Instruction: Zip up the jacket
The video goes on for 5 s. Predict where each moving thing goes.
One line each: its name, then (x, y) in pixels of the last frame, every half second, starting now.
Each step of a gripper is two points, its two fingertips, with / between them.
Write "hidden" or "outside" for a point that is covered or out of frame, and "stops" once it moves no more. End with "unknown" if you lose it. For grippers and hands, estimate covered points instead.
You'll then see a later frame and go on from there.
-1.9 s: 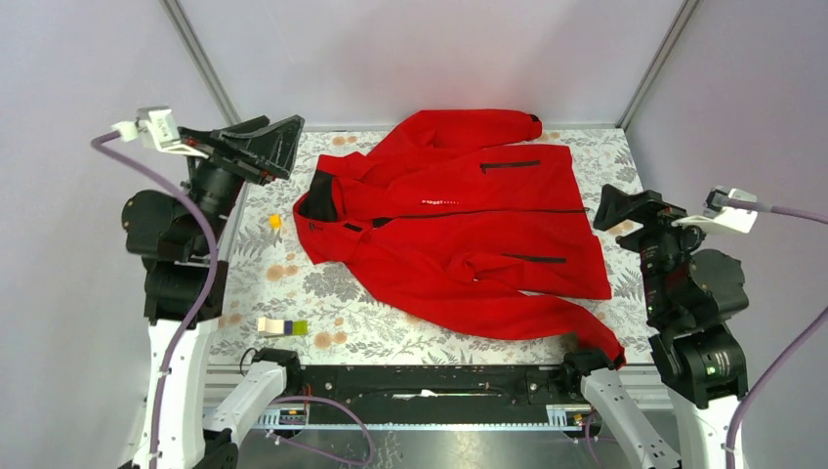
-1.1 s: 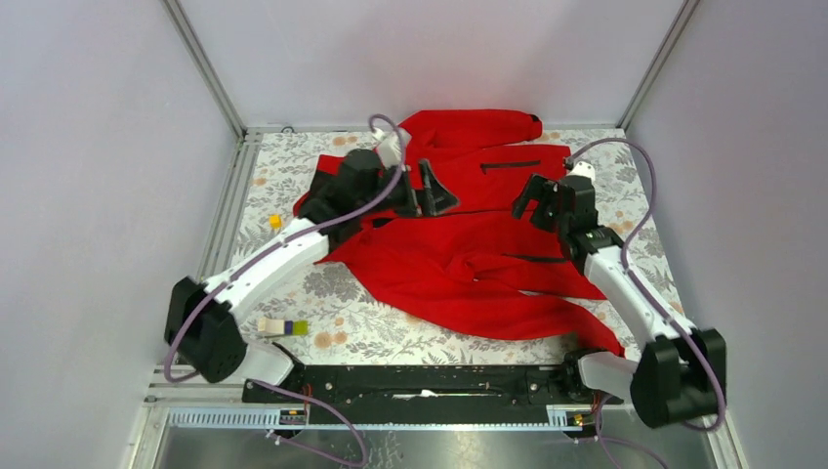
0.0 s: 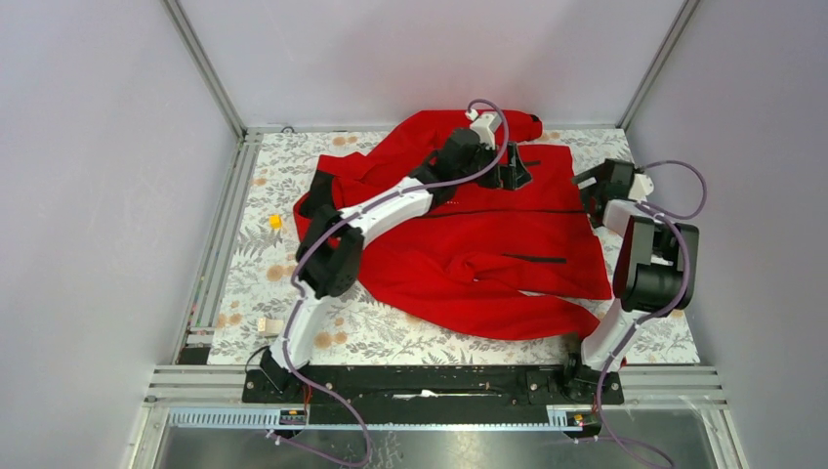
left gripper: (514, 145)/(533, 180) (503, 155)/(518, 187) (462, 155)/(481, 181) (424, 159)/(439, 180) (437, 164)/(448, 181) (506, 177)/(509, 195) (529, 188)/(525, 204) (541, 189)/(537, 202) (538, 188)/(536, 198) stops
right gripper: (574, 178)/(585, 206) (562, 180)/(573, 207) (561, 188)/(572, 207) (554, 185)/(561, 199) (551, 182)/(555, 191) (555, 177)/(559, 185) (558, 174)/(561, 181) (556, 176)/(560, 185) (550, 169)/(557, 191) (566, 170)/(579, 191) (556, 173)/(567, 192)

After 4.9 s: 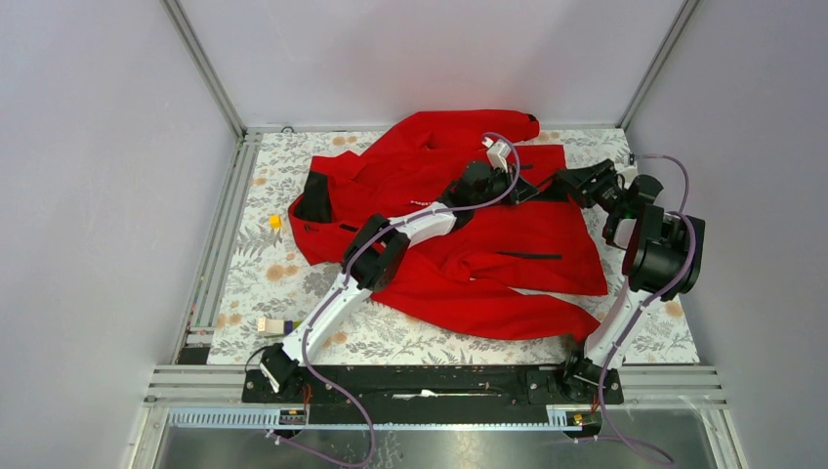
left gripper: (537, 188)/(536, 194) (538, 189)/(536, 194) (538, 189)/(537, 194) (539, 189)/(538, 195) (538, 190)/(537, 197) (535, 194)/(532, 205) (538, 174)/(563, 212) (538, 171)/(564, 204) (542, 169)/(566, 198) (555, 176)/(566, 193) (559, 179)/(563, 189)
right gripper: (555, 174)/(568, 194) (558, 169)/(565, 184) (558, 167)/(563, 178) (552, 170)/(560, 181) (550, 172)/(558, 183) (564, 168)/(568, 175) (563, 172)/(567, 178) (563, 168)/(567, 174) (561, 171)/(565, 177) (560, 170)/(564, 178) (559, 167)/(572, 181)

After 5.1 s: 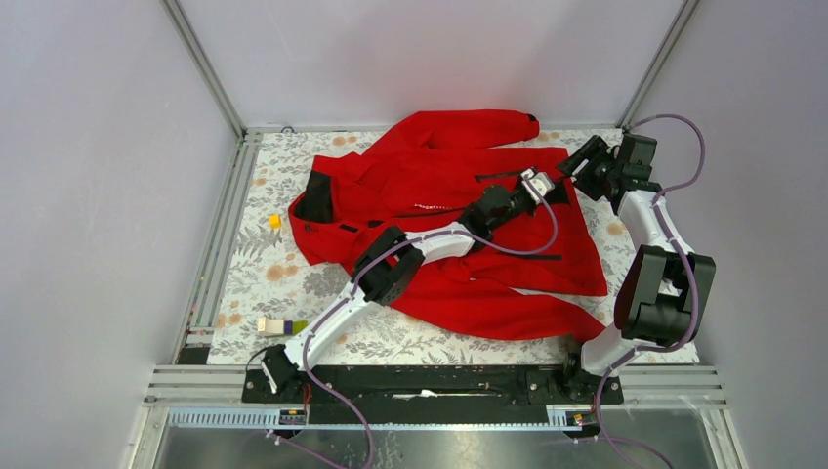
left gripper: (559, 180)/(563, 188) (550, 184)/(552, 191) (543, 186)/(545, 192) (542, 185)/(543, 192) (544, 185)/(545, 192) (554, 190)/(555, 197) (559, 193)/(560, 200) stops
right gripper: (559, 166)/(574, 183) (571, 191)/(582, 210) (579, 205)/(587, 224) (580, 207)/(588, 224) (578, 193)/(587, 213) (574, 176)/(582, 196) (565, 176)/(574, 194) (563, 184)/(569, 196) stops

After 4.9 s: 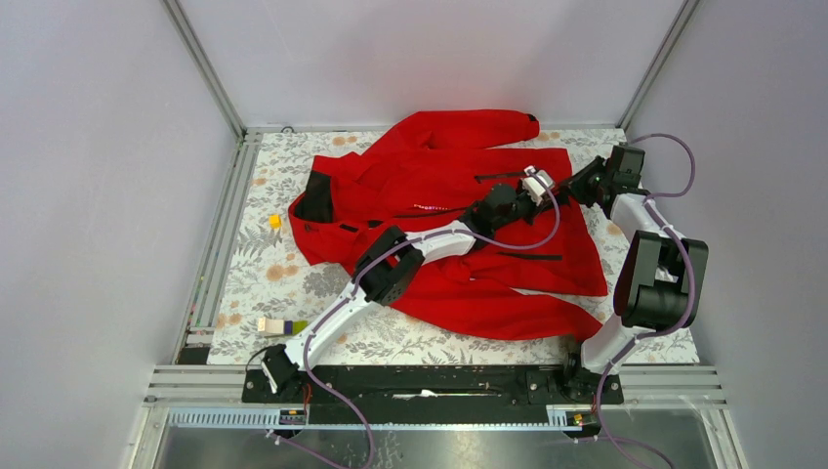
left gripper: (560, 193)/(561, 200) (560, 194)/(561, 200) (560, 194)/(561, 201) (548, 188)/(548, 194) (523, 173)/(522, 179) (505, 168)/(505, 173) (517, 186)/(516, 191) (521, 192)/(519, 197) (524, 192)/(523, 198) (527, 192)/(525, 198) (529, 198)/(528, 204)
right gripper: (561, 183)/(567, 193) (559, 180)/(567, 195) (557, 181)/(567, 197) (546, 180)/(554, 190) (528, 171)/(537, 179) (523, 167)/(529, 174) (524, 166)/(530, 175) (526, 166)/(532, 178) (530, 170)/(535, 183) (533, 174)/(537, 186) (526, 176)/(531, 186)

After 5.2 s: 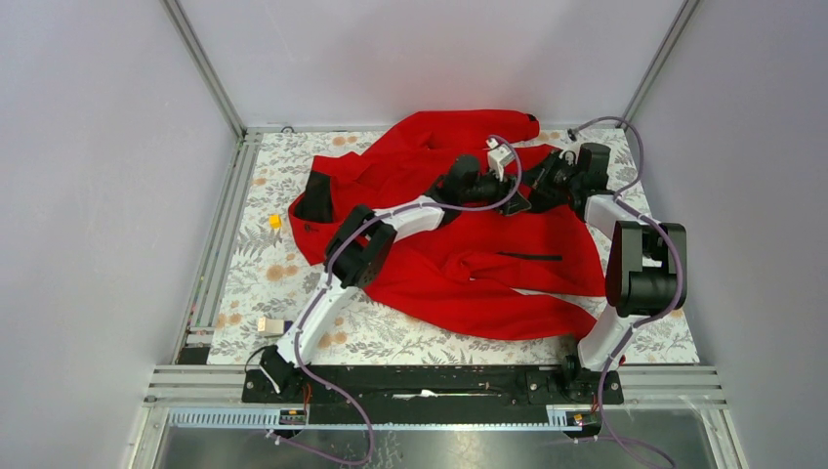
left gripper: (530, 202)/(529, 207) (500, 184)/(500, 189) (509, 190)/(509, 195) (503, 190)/(503, 195) (496, 188)/(496, 193) (491, 200)/(489, 206) (507, 184)/(507, 189) (511, 185)/(511, 190) stops
right gripper: (521, 176)/(528, 185) (512, 179)/(517, 185) (509, 177)/(514, 183) (507, 176)/(512, 183) (507, 174)/(512, 180) (507, 171)/(512, 178) (507, 170)/(512, 176) (507, 170)/(512, 176) (512, 170)/(521, 181) (551, 176)/(568, 198) (580, 210)/(591, 233)

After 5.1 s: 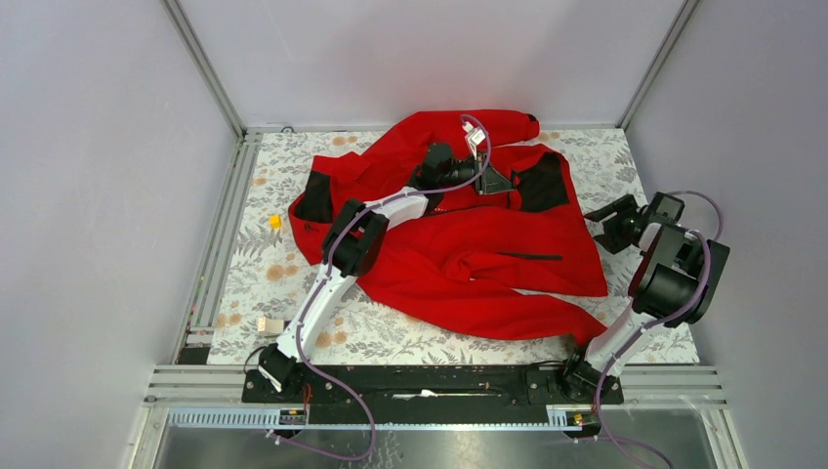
right gripper: (583, 215)/(594, 238) (577, 214)/(587, 231) (565, 204)/(577, 219) (568, 198)/(579, 215) (569, 201)/(580, 219) (561, 212)/(572, 230) (546, 223)/(558, 240) (557, 211)/(569, 223) (561, 206)/(571, 217) (559, 208)/(567, 225) (567, 207)/(571, 225)

